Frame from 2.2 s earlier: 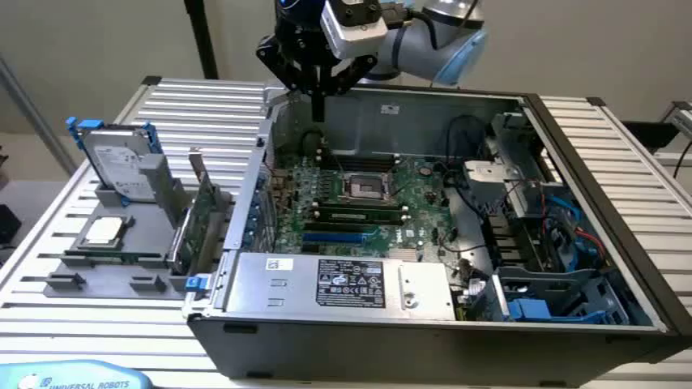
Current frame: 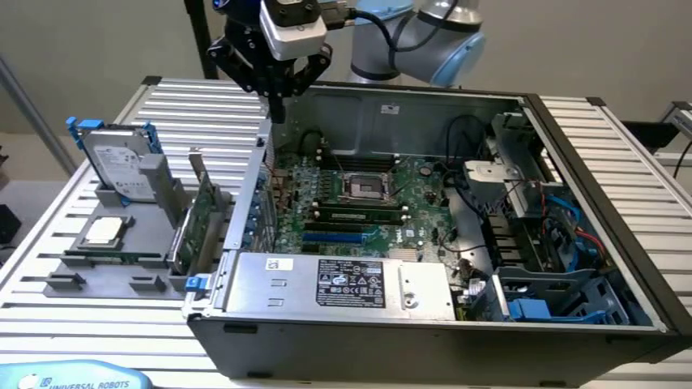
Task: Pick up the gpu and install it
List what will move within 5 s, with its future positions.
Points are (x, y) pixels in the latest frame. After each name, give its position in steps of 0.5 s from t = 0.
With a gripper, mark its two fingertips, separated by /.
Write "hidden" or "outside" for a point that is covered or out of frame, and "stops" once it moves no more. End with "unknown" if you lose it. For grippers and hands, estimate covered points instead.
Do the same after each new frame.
black two-finger gripper: (275, 122)/(281, 122) (254, 125)/(261, 125) (234, 129)/(240, 129) (214, 132)/(221, 132) (195, 137)/(202, 137) (178, 142)/(185, 141) (167, 145)/(173, 145) (162, 146)/(169, 146) (162, 146)/(169, 146) (159, 146)/(172, 146) (154, 145)/(177, 146)

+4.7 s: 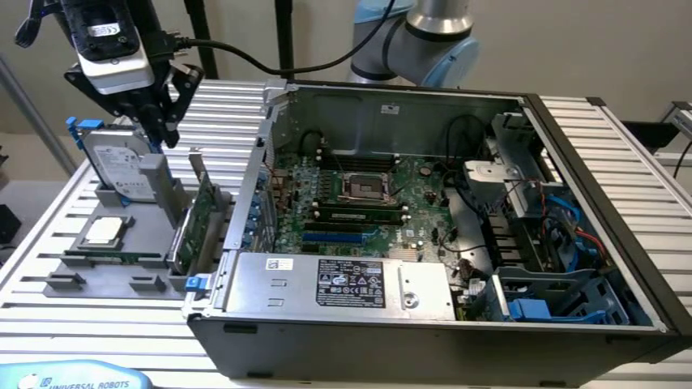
black two-finger gripper: (158, 146)/(173, 146) (151, 145)/(179, 147) (147, 148)/(181, 151) (146, 153)/(181, 157) (146, 160)/(180, 164) (146, 166)/(180, 170) (147, 176)/(180, 180) (148, 185)/(182, 189) (152, 191)/(184, 195) (156, 197)/(188, 200) (161, 203)/(192, 205)

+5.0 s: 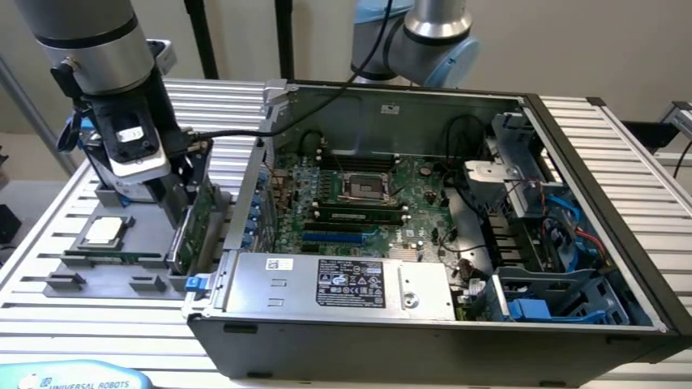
black two-finger gripper: (161, 203)/(192, 205) (165, 207)/(196, 209) (168, 212)/(199, 213) (171, 216)/(203, 217) (174, 219)/(205, 220) (174, 221)/(205, 222) stops

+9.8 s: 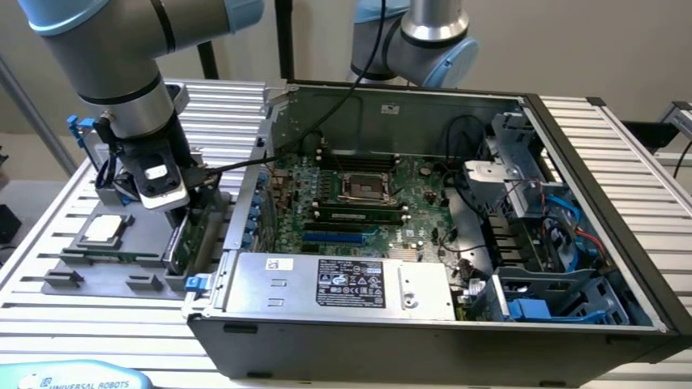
green graphics card: (189, 221) (188, 219) (186, 217) (183, 213) (178, 204) (176, 195) (176, 185) (179, 173) (185, 161) (195, 146) (206, 132)
black two-finger gripper: (184, 224)/(197, 225) (182, 219)/(195, 220) (180, 215)/(193, 216) (177, 207)/(190, 209) (172, 197)/(185, 198) (169, 185)/(182, 186) (168, 173)/(181, 174) (173, 159)/(186, 160) (179, 145)/(193, 146) (188, 130)/(203, 131) (198, 116)/(215, 117)

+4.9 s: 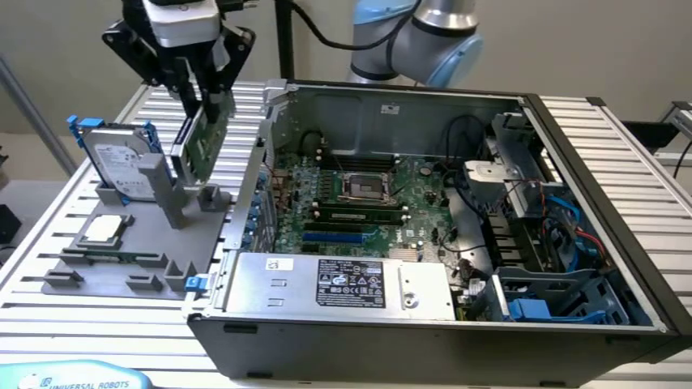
green graphics card: (202, 134) (221, 123) (239, 111) (258, 108) (278, 110) (302, 116) (324, 124) (345, 131) (360, 139) (370, 146) (377, 151)
black two-finger gripper: (195, 118)/(211, 119) (214, 107)/(230, 108) (232, 96)/(250, 97) (253, 93)/(271, 94) (275, 96)/(293, 97) (298, 102)/(316, 103) (319, 110)/(336, 111) (338, 118)/(356, 119) (352, 126)/(369, 127) (362, 133)/(380, 134) (369, 138)/(385, 139)

